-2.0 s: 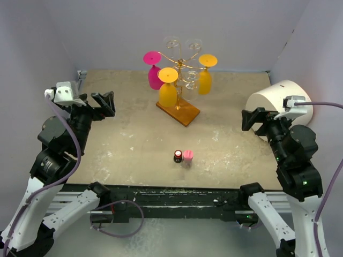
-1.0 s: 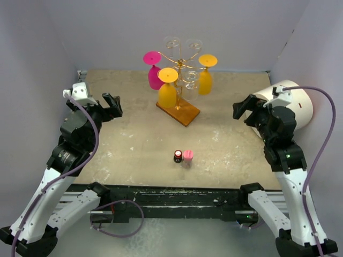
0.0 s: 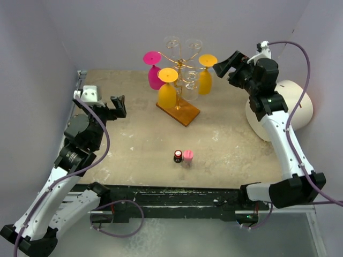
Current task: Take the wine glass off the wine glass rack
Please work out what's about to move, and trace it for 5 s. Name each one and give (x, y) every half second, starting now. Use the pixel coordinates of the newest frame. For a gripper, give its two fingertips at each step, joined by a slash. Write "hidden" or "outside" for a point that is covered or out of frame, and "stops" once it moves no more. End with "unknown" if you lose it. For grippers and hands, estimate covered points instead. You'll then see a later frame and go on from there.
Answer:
yellow wine glass: (206, 76) (206, 76) (206, 76) (206, 75) (210, 74) (213, 73) (212, 71) (211, 71) (206, 72) (202, 70) (203, 67)
robot's right gripper: (215, 66)/(229, 73) (211, 57)/(223, 63) (209, 59)/(215, 63) (211, 60)/(214, 62) (213, 58)/(214, 59) (213, 57)/(213, 57) (214, 56)/(214, 56) (213, 56)/(213, 56) (208, 56)/(208, 56) (204, 54)/(204, 54) (207, 49)/(207, 49)

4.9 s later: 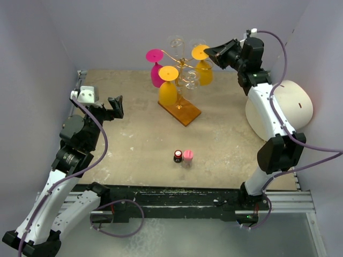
yellow wine glass: (203, 67) (203, 68) (210, 78) (215, 96) (218, 105) (212, 103) (207, 111) (204, 114) (198, 119) (176, 124) (147, 130)
robot's left gripper: (97, 94)/(121, 95) (98, 94)/(121, 96) (99, 94)/(122, 96) (103, 94)/(125, 96) (124, 97)/(142, 101) (165, 104)/(168, 105) (185, 118)/(182, 121) (187, 120)/(185, 121) (186, 123)/(186, 123) (172, 129)/(172, 129) (148, 132)/(148, 132)
robot's right gripper: (206, 51)/(206, 51) (210, 49)/(210, 49) (222, 60)/(222, 60) (224, 80)/(224, 80) (223, 95)/(223, 95) (226, 95)/(226, 95) (226, 105)/(226, 105) (228, 104)/(228, 104) (226, 109)/(222, 111) (219, 112)/(216, 122) (224, 116)/(237, 124)

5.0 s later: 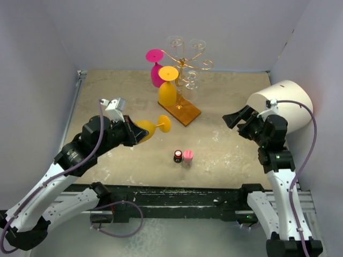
yellow wine glass: (147, 130) (134, 135) (131, 140) (132, 145) stops
robot's left gripper: (148, 132)/(148, 132) (139, 138)/(139, 138) (139, 142)/(139, 142) (140, 146)/(140, 146) (133, 142)/(143, 145) (124, 116)/(144, 119) (122, 114)/(142, 115) stops
robot's right gripper: (224, 116)/(237, 124) (220, 119)/(235, 124) (215, 116)/(228, 122) (214, 115)/(227, 121) (214, 109)/(227, 115) (212, 80)/(223, 86) (198, 70)/(207, 75) (192, 72)/(199, 75) (193, 73)/(197, 75) (195, 72)/(196, 73) (194, 71)/(195, 72)

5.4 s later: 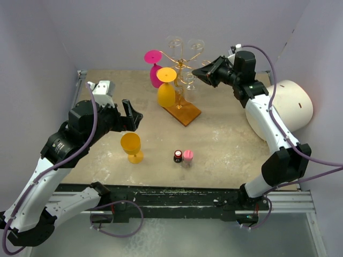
clear wine glass: (191, 88) (192, 88) (190, 88) (189, 87) (188, 84) (188, 81) (197, 81) (203, 88) (201, 101) (195, 105) (194, 104)
robot's left gripper: (121, 113)/(141, 115) (121, 113)/(141, 115) (122, 113)/(142, 115) (122, 113)/(142, 115) (121, 113)/(141, 115) (120, 113)/(140, 115) (120, 113)/(140, 116) (123, 114)/(143, 116) (152, 112)/(166, 114) (177, 115)/(181, 112) (183, 112)/(182, 107)
robot's right gripper: (193, 73)/(193, 73) (195, 72)/(195, 73) (193, 73)/(193, 73) (192, 71)/(192, 71) (190, 69)/(190, 69) (192, 65)/(192, 65) (199, 63)/(200, 64) (210, 72)/(210, 72) (207, 88)/(207, 88) (204, 90)/(204, 91) (204, 89)/(204, 89)

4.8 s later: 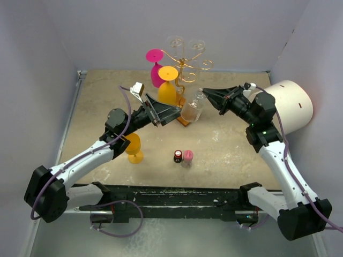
clear wine glass: (194, 105) (195, 104) (194, 105) (194, 103) (194, 101) (192, 102) (191, 103) (185, 112) (158, 122) (124, 115) (121, 117)
robot's left gripper: (180, 113)/(180, 109) (182, 112)/(181, 106) (176, 116)/(176, 111) (183, 116)/(183, 110) (184, 110)/(181, 106) (183, 108)/(181, 105) (183, 107)/(183, 106) (178, 112)/(178, 112) (159, 119)/(159, 119) (129, 116)/(129, 116) (130, 116)/(130, 116)
robot's right gripper: (203, 90)/(203, 90) (204, 89)/(204, 89) (204, 90)/(203, 90) (204, 88)/(203, 88) (204, 86)/(204, 86) (205, 90)/(205, 90) (206, 91)/(206, 91) (205, 101)/(205, 108) (216, 106)/(226, 113) (223, 107)/(240, 114) (228, 107)/(245, 114)

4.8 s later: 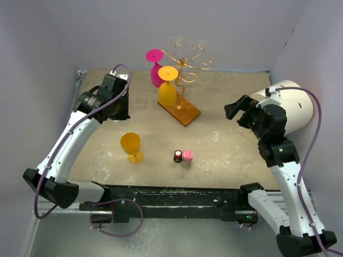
clear wine glass: (120, 114) (122, 121) (124, 127) stops
robot's left gripper: (126, 116)/(127, 116) (129, 120)/(129, 120) (131, 128)/(131, 128) (131, 129)/(131, 129) (132, 129)/(132, 129) (124, 126)/(137, 126) (115, 107)/(134, 107) (132, 102)/(148, 103) (149, 79)/(163, 76) (155, 77)/(169, 72) (154, 70)/(162, 68)
robot's right gripper: (227, 106)/(244, 113) (228, 101)/(244, 110) (225, 89)/(235, 104) (223, 84)/(231, 100) (234, 89)/(247, 102) (226, 100)/(242, 110) (219, 95)/(233, 103) (212, 87)/(222, 96) (216, 92)/(229, 100) (222, 95)/(237, 103) (224, 96)/(240, 103)

